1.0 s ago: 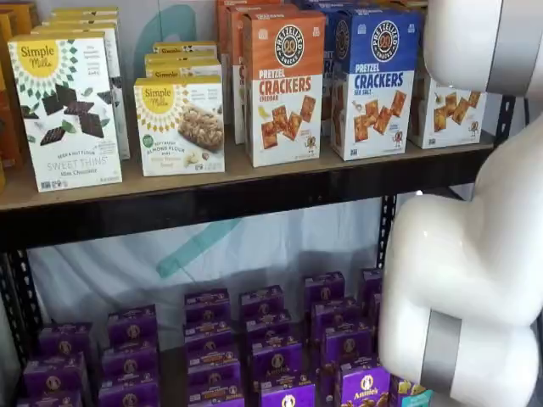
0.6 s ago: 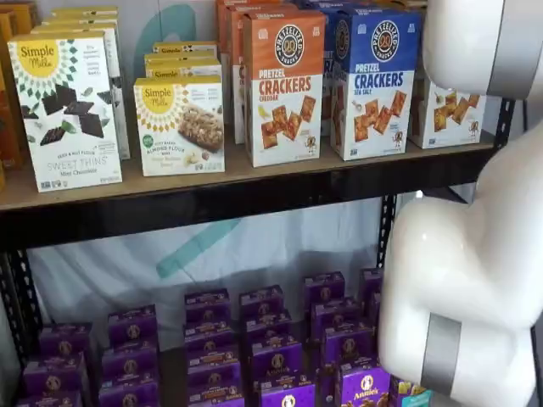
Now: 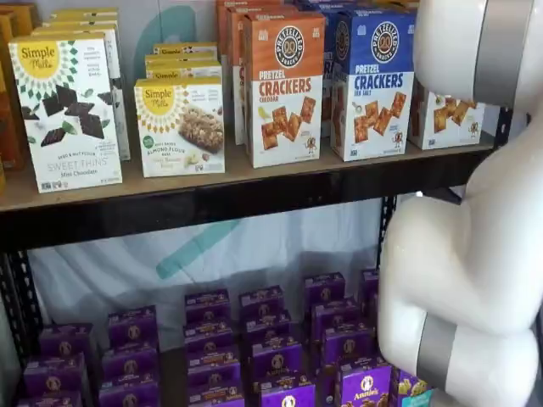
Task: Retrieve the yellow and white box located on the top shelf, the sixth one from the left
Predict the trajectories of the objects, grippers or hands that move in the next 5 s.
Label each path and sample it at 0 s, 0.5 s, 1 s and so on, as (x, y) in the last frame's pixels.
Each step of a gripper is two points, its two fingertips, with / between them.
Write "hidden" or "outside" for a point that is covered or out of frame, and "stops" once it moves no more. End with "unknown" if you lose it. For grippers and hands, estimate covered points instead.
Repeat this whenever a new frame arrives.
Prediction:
robot gripper: (445, 75)/(511, 71) (441, 76)/(507, 73) (443, 66)/(506, 63) (442, 62)/(503, 59) (442, 59)/(500, 56) stops

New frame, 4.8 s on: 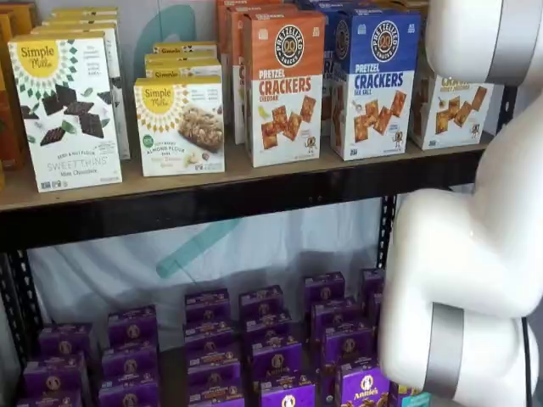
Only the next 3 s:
yellow and white pretzel crackers box: (456, 80) (456, 80) (460, 77) (465, 74) (474, 86) (480, 97) (472, 108)
robot gripper: (442, 59)/(499, 57) (442, 59)/(499, 57) (446, 58)/(506, 56) (451, 56)/(513, 54) (459, 66)/(525, 64) (465, 77)/(533, 74) (456, 87)/(525, 85)

